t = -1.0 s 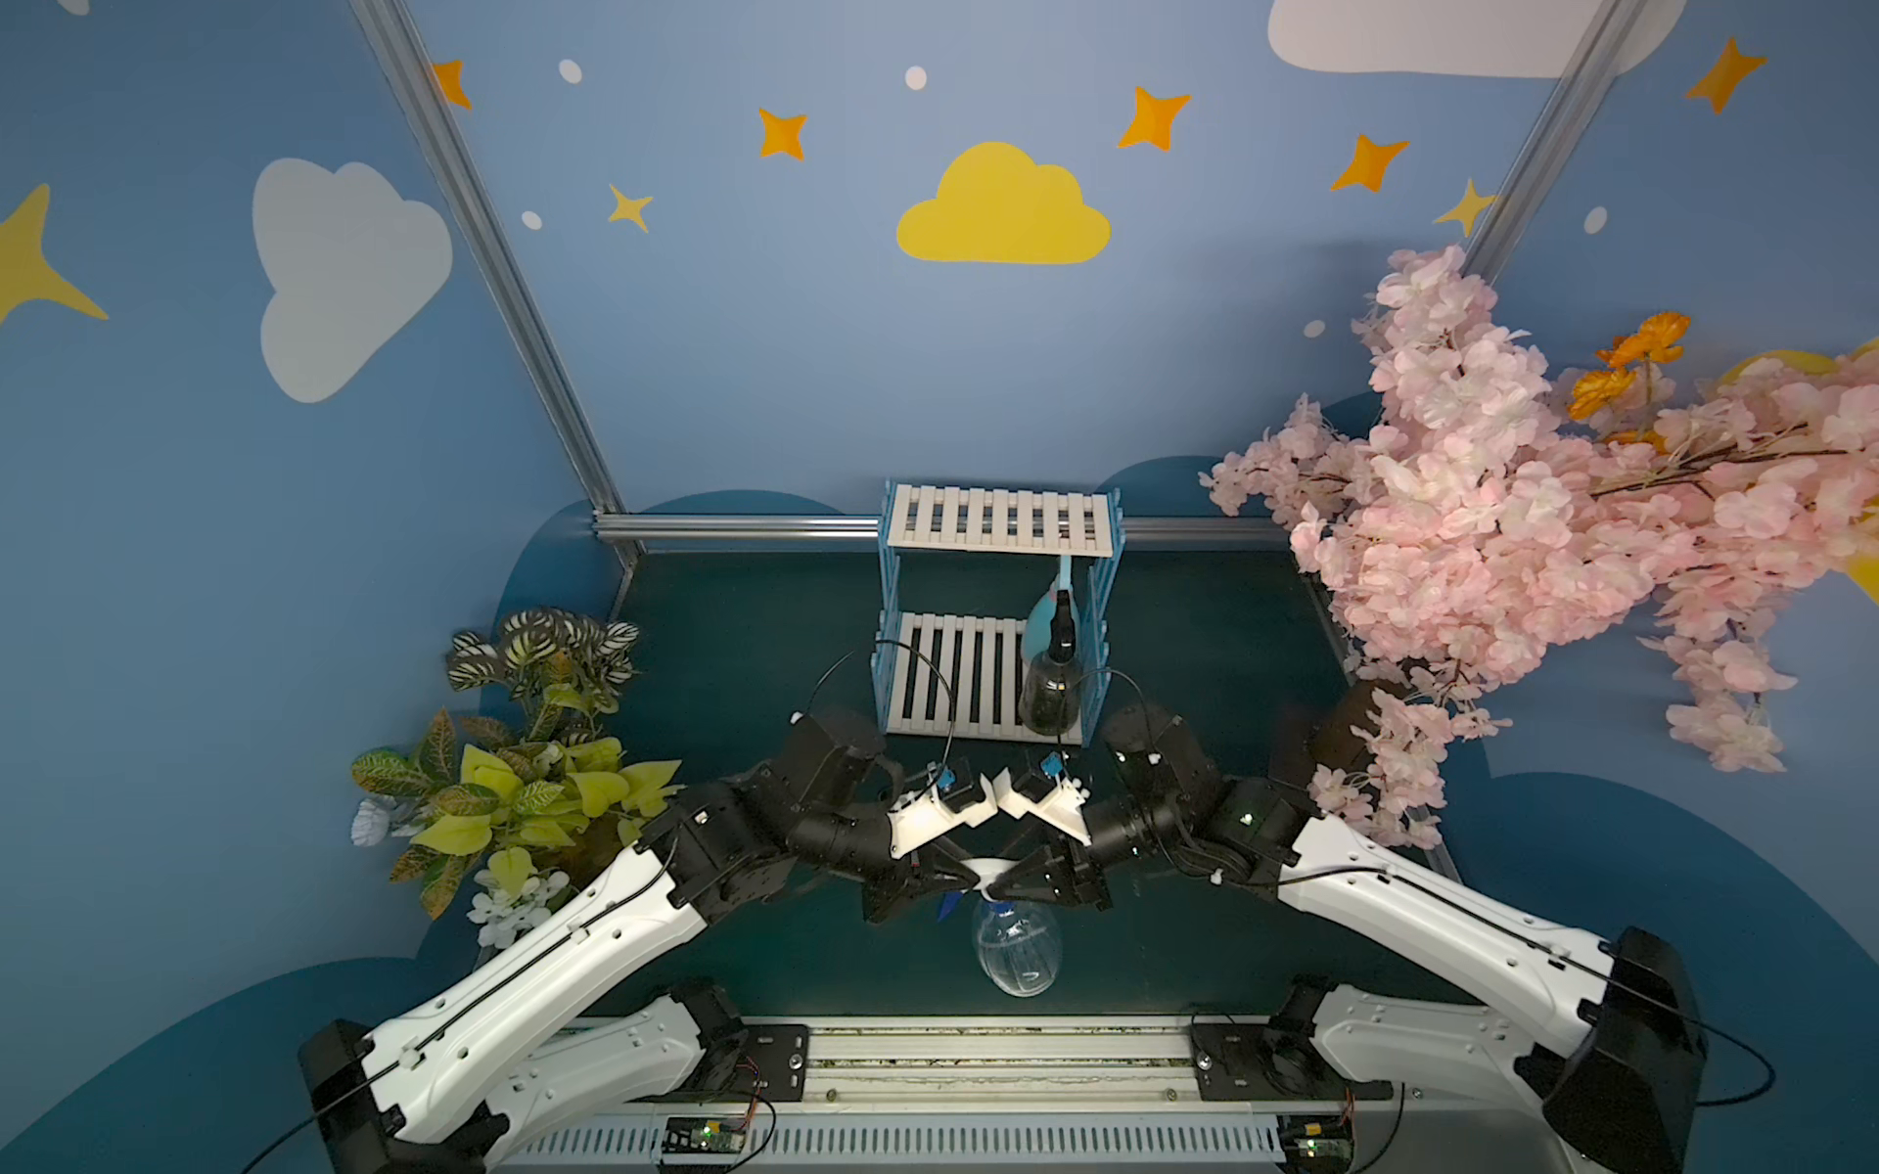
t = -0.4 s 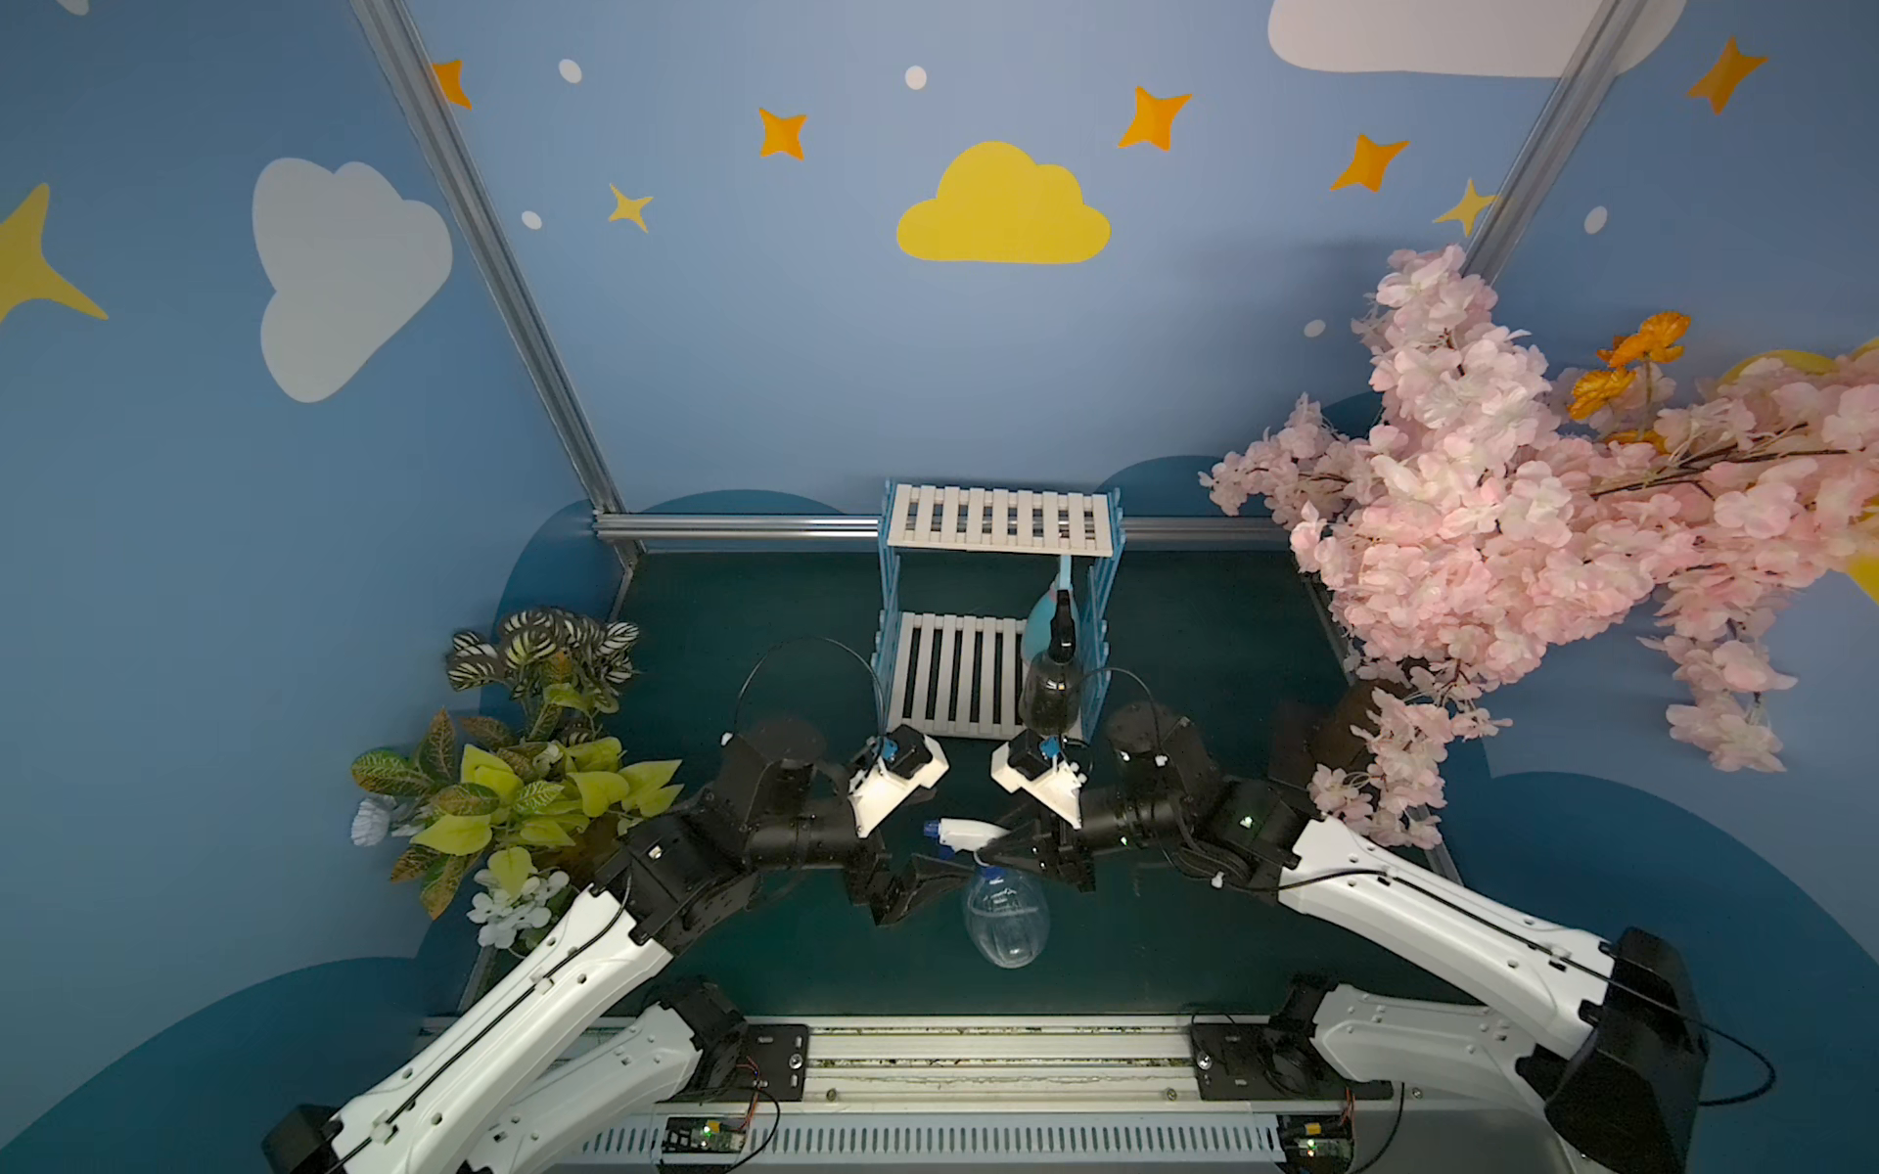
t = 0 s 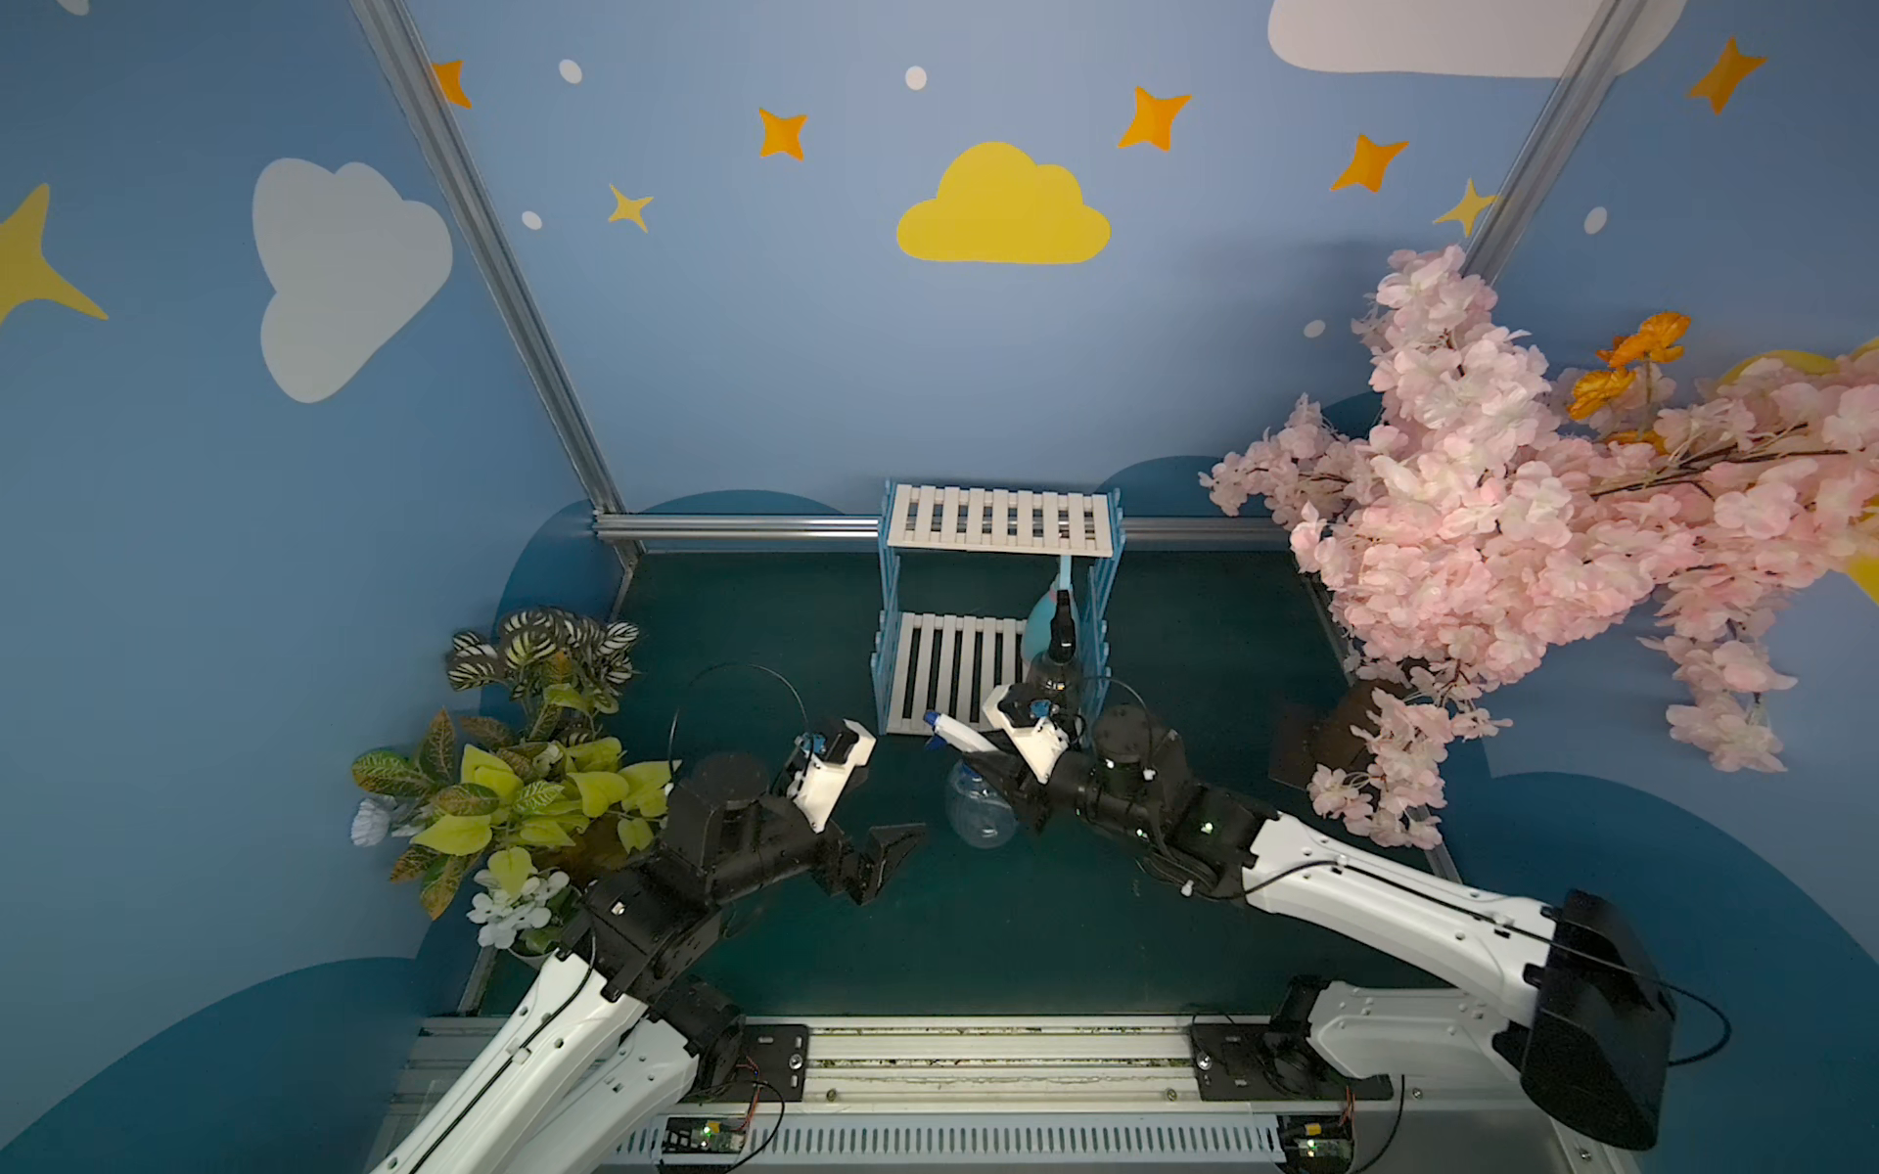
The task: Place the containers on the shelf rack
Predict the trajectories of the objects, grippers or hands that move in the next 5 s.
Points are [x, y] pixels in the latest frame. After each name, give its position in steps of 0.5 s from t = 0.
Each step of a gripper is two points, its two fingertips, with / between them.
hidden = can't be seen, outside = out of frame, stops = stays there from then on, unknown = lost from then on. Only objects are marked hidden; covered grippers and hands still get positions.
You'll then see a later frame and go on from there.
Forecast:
clear spray bottle with white and blue nozzle: [981, 787] [957, 694] [945, 644] stops
left gripper: [898, 863]/[925, 828] [889, 858]/[916, 823] [887, 857]/[913, 822] [887, 857]/[914, 822] [890, 857]/[917, 822] [893, 857]/[919, 822] [893, 834]/[917, 799] [879, 798]/[888, 765] [829, 791]/[827, 757] [822, 773]/[818, 738] [829, 755]/[829, 720]
right gripper: [963, 763]/[981, 748] [938, 684]/[962, 670] [925, 640]/[952, 629] [928, 630]/[954, 622] [923, 630]/[956, 620] [901, 640]/[963, 625] [950, 647]/[1005, 632] [1070, 683]/[1112, 666] [1192, 746]/[1214, 717] [1208, 758]/[1220, 725] [1188, 751]/[1194, 719]

